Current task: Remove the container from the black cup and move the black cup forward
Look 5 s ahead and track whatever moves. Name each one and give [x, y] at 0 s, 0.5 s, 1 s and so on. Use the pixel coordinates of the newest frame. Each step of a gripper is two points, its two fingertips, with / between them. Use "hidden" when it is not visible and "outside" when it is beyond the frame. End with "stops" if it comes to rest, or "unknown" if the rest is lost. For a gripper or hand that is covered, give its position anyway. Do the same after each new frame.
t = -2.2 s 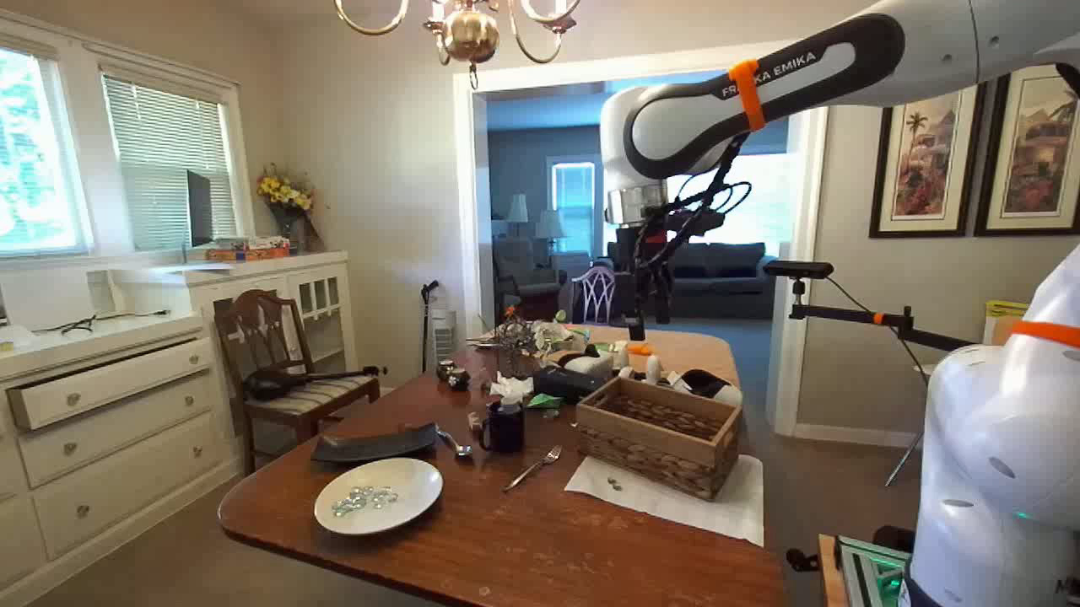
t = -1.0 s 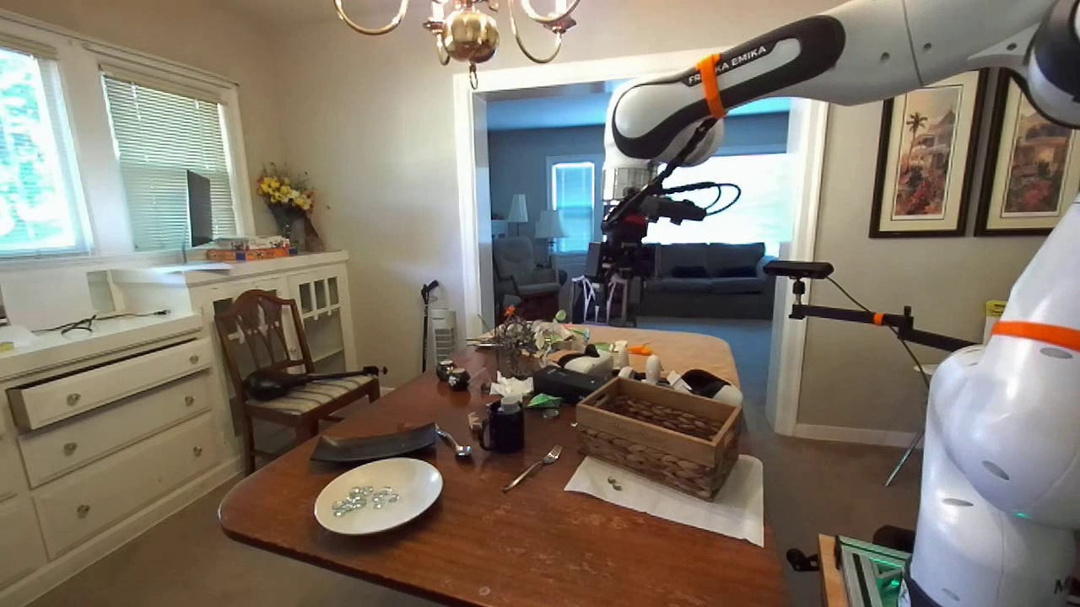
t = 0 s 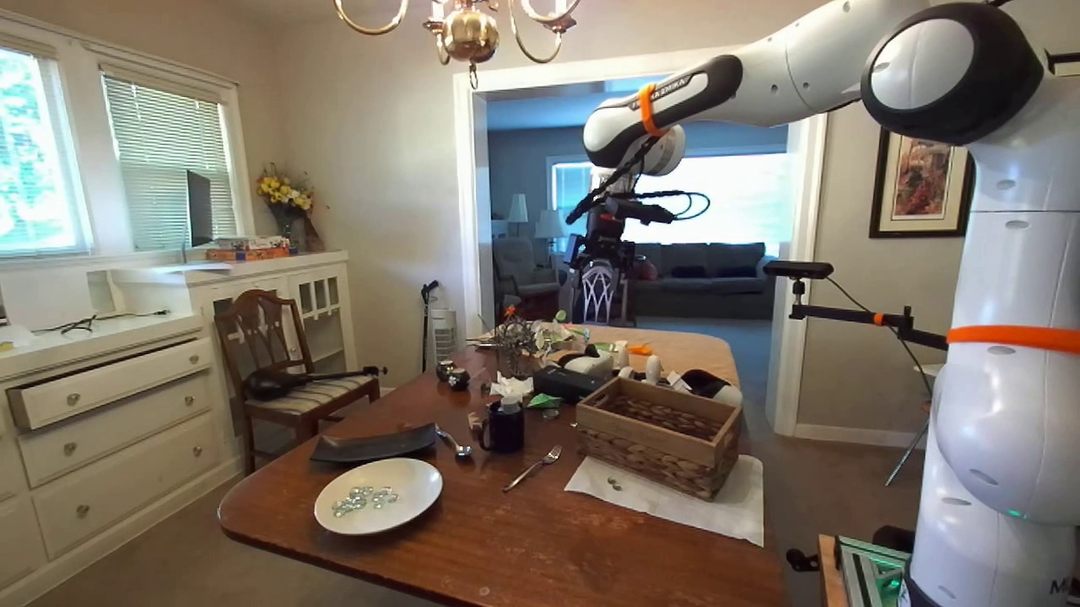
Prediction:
gripper: [614, 290]/[579, 290] [577, 266]/[543, 265] [537, 270]/[504, 271] [528, 270]/[495, 271] [533, 312]/[502, 316] [539, 353]/[508, 361] [543, 371]/[513, 381] [537, 375]/[506, 385] [521, 393]/[489, 405] [523, 393]/[491, 404] [520, 402]/[503, 408]

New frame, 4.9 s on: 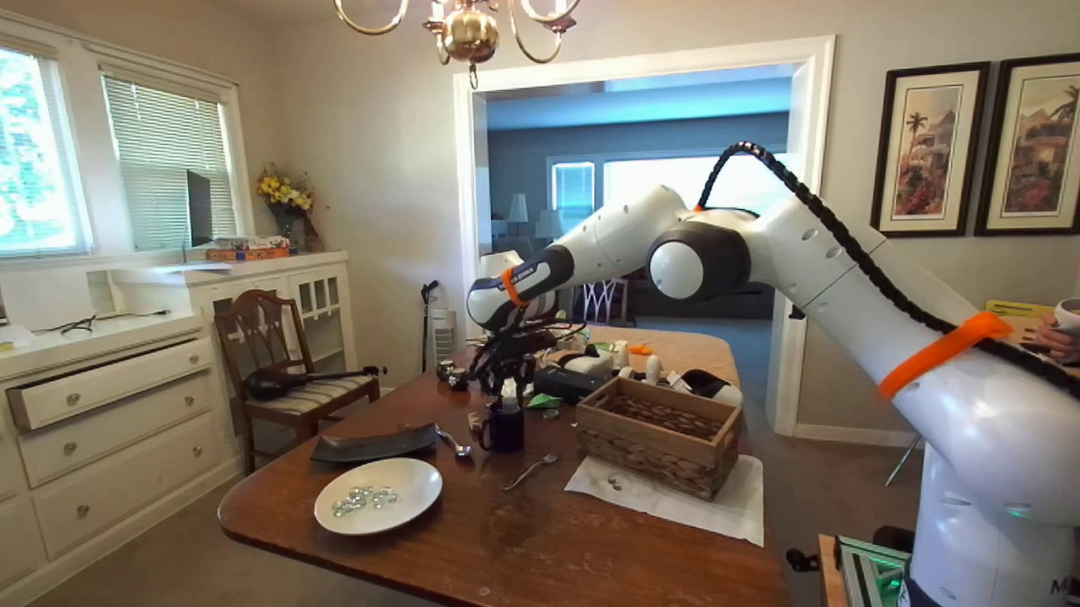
small white-capped bottle: [508, 418] [508, 417] [503, 403] [486, 369] [491, 392] [492, 419] [479, 432] [468, 442] stops
gripper: [521, 401]/[501, 408] [519, 402]/[503, 408] [514, 386]/[498, 393] [495, 346]/[478, 354] [501, 369]/[484, 378] [503, 399]/[487, 407] [488, 408]/[471, 417] [478, 418]/[462, 428] [472, 426]/[456, 436] [479, 413]/[447, 432] [491, 405]/[463, 425]

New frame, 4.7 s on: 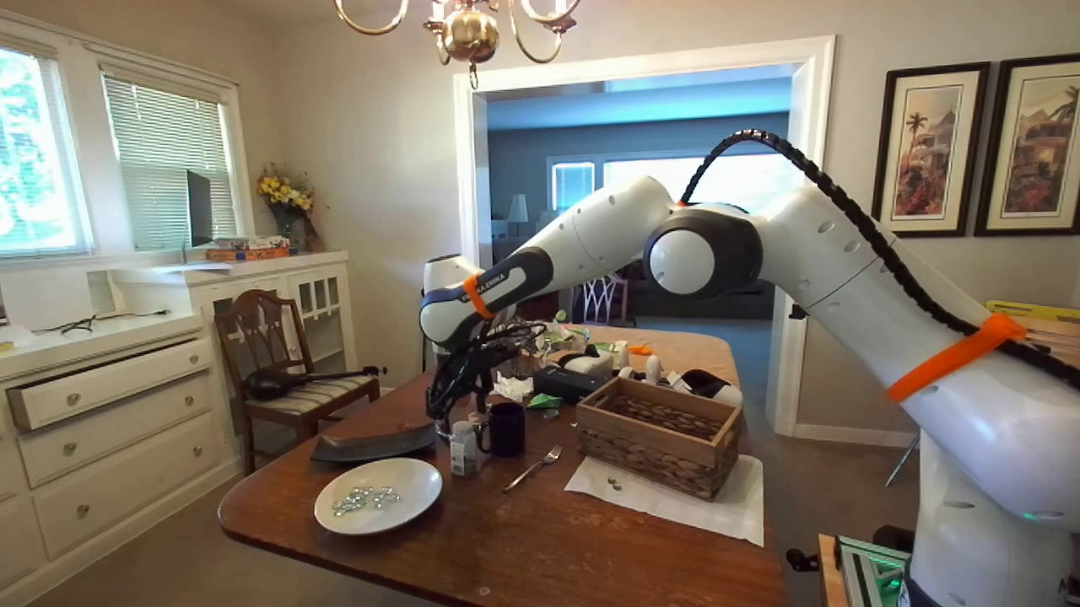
gripper: [481, 412]/[449, 431] [501, 397]/[478, 417] [532, 388]/[527, 408] [530, 388]/[538, 407] [520, 385]/[530, 405] [476, 364]/[496, 385] [462, 378]/[489, 395] [481, 387]/[510, 400] [474, 405]/[502, 418] [478, 410]/[503, 424] [484, 418]/[495, 424]

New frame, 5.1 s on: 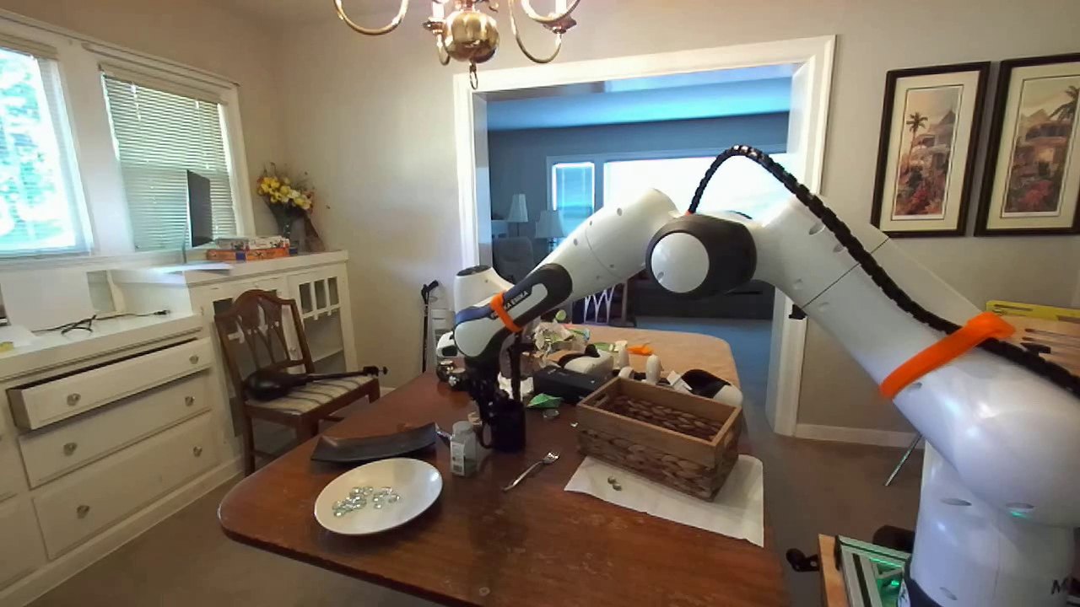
black cup: [503, 425] [497, 410] [484, 383] [472, 373] [467, 376] [434, 421] [448, 478] [474, 478] [502, 469] [515, 462] [510, 459]
gripper: [486, 418]/[492, 422] [483, 399]/[488, 403] [470, 370]/[476, 373] [459, 357]/[466, 360] [456, 355]/[464, 358] [422, 393]/[431, 395] [429, 457]/[439, 458] [484, 443]/[493, 442] [500, 432]/[509, 433] stops

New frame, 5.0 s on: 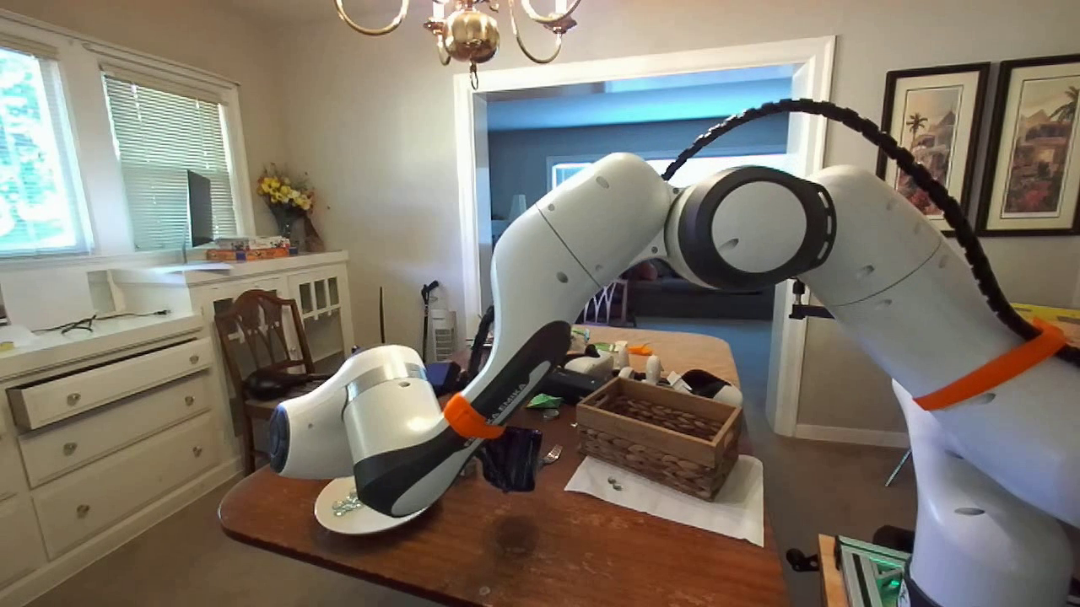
black cup: [510, 459] [497, 463] [490, 470] [484, 477] [478, 484] [473, 484] [472, 477] [474, 471] hidden hidden hidden
gripper: [494, 433]/[502, 433] [481, 432]/[489, 433] [470, 438]/[478, 439] [463, 445]/[471, 445] [462, 447]/[470, 447] [455, 448]/[463, 448] [454, 445]/[462, 445] [462, 429]/[470, 428] [462, 434]/[469, 434] [452, 445]/[460, 445] [443, 454]/[451, 454]

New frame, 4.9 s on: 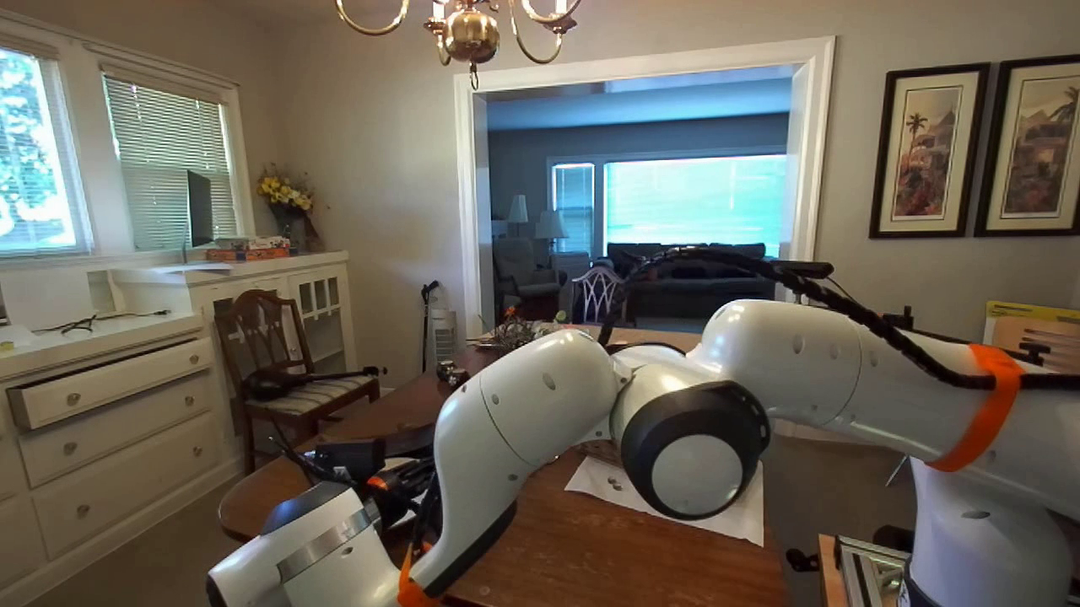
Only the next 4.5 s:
gripper: [444, 453]/[452, 453] [438, 455]/[453, 455] [424, 445]/[457, 445] [385, 421]/[425, 422] [322, 378]/[371, 378] [283, 373]/[338, 373] [279, 378]/[336, 377] [274, 405]/[331, 391] [293, 440]/[346, 414] [322, 462]/[370, 431]

